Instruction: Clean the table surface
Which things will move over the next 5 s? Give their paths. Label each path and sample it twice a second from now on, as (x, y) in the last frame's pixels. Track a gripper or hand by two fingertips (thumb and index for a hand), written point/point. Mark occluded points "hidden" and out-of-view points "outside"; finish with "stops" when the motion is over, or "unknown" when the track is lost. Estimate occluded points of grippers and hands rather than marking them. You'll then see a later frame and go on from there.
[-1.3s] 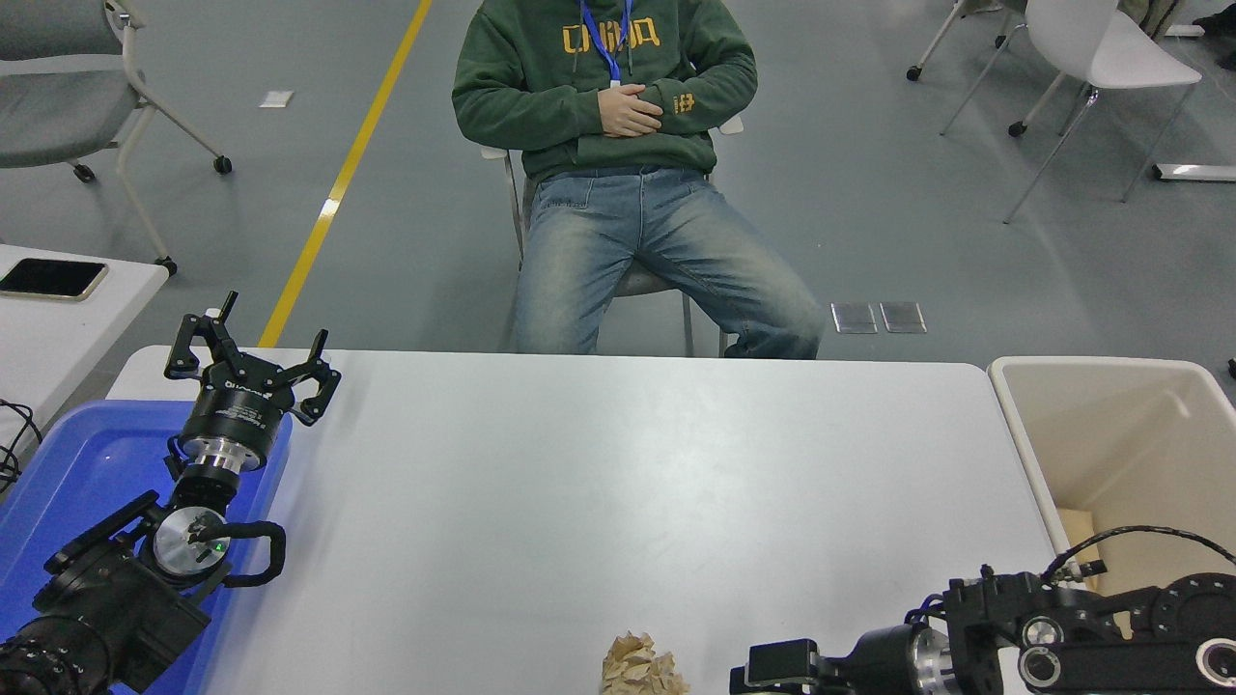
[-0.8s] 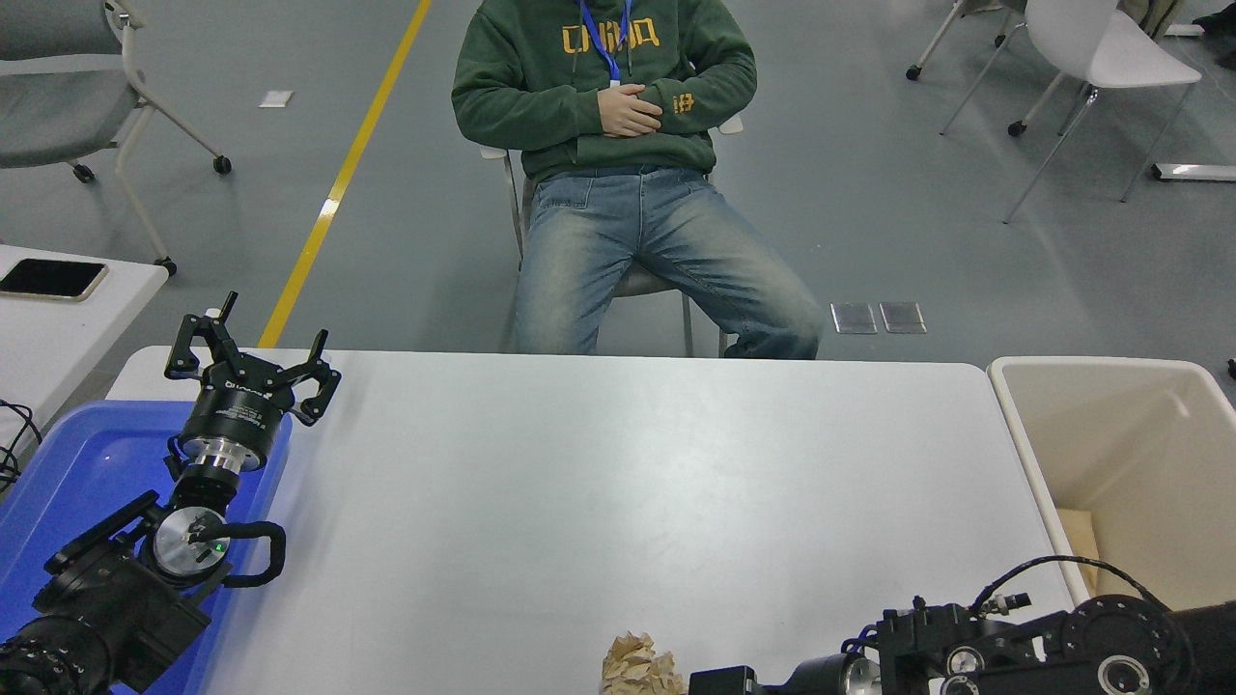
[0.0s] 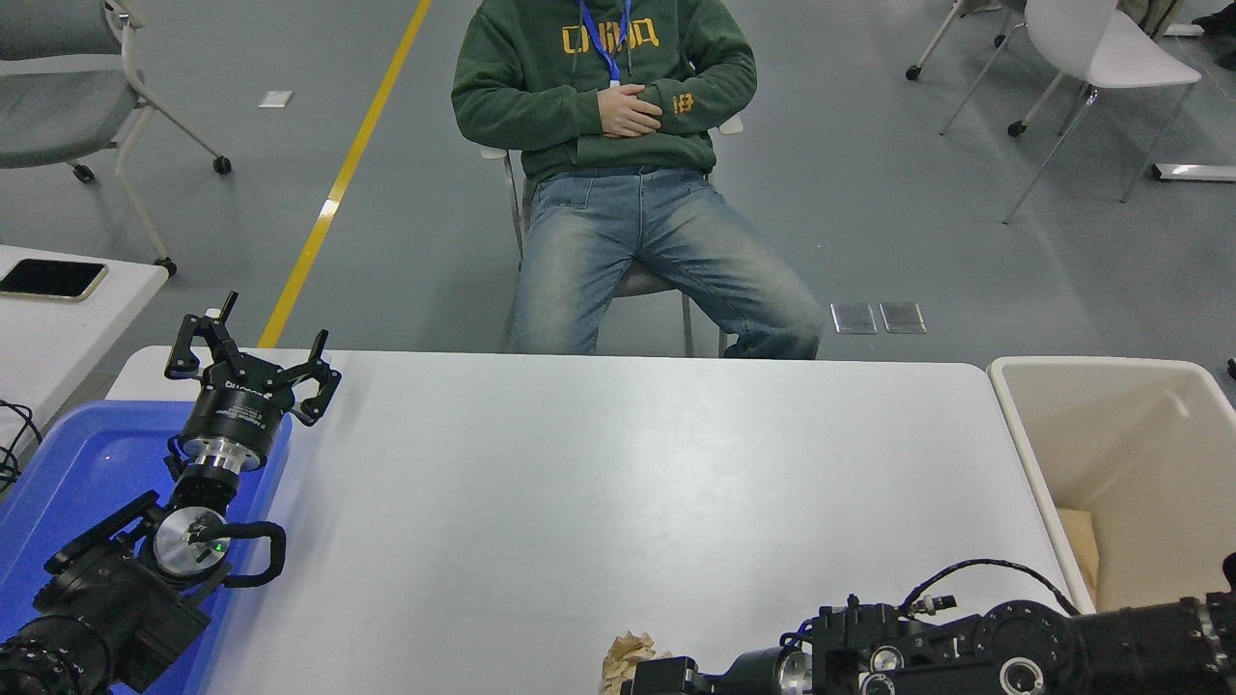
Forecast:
crumpled brown paper ball: (641, 674) (641, 674) (641, 675) (672, 653) (722, 594) (808, 470) (883, 390) (916, 359) (952, 331) (1063, 287) (1158, 321)
robot's right gripper: outside outside outside outside (707, 607)/(707, 607) (800, 465)/(800, 465) (875, 390)/(875, 390) (896, 366)/(896, 366) (930, 340)/(930, 340) (1052, 287)/(1052, 287) (1129, 324)/(1129, 324)

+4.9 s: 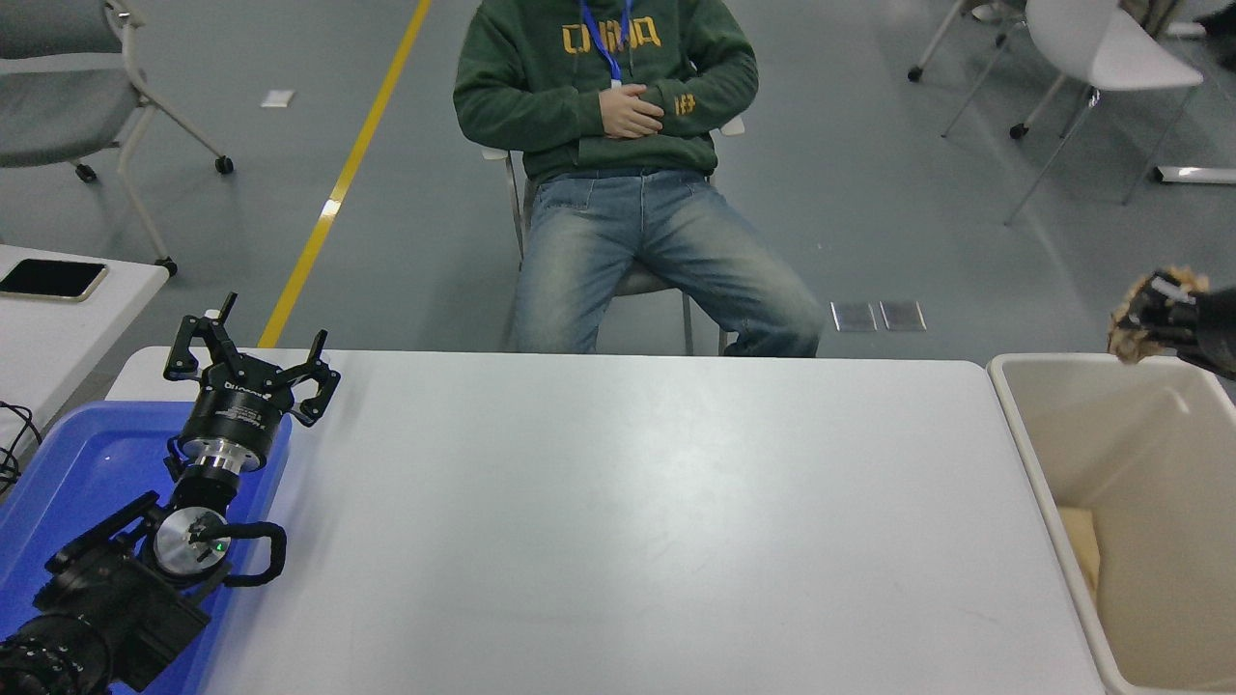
crumpled brown paper ball: (1153, 315) (1187, 359) (1192, 399) (1199, 411) hidden hidden hidden hidden hidden hidden hidden
left hand: (645, 87)/(662, 110) (645, 87)/(661, 110) (643, 87)/(661, 110) (641, 98)/(659, 123) (628, 124)/(644, 153) (632, 133)/(644, 160) (643, 147)/(651, 174) (634, 225)/(633, 245) (668, 305)/(653, 324) (661, 351)/(651, 366) (657, 357)/(647, 374)
right hand: outside outside outside outside outside outside outside (670, 201)/(656, 213) (728, 272)/(717, 288) (954, 284)/(956, 297) (1088, 414)/(1090, 433)
robot's right gripper: (1120, 316)/(1120, 316) (1153, 361)/(1153, 361) (1147, 410)/(1147, 410) (1120, 408)/(1200, 449) (1148, 389)/(1228, 434) (1138, 354)/(1202, 409) (1045, 306)/(1076, 371) (942, 257)/(935, 330) (833, 267)/(807, 339) (761, 278)/(723, 347) (775, 298)/(735, 363)

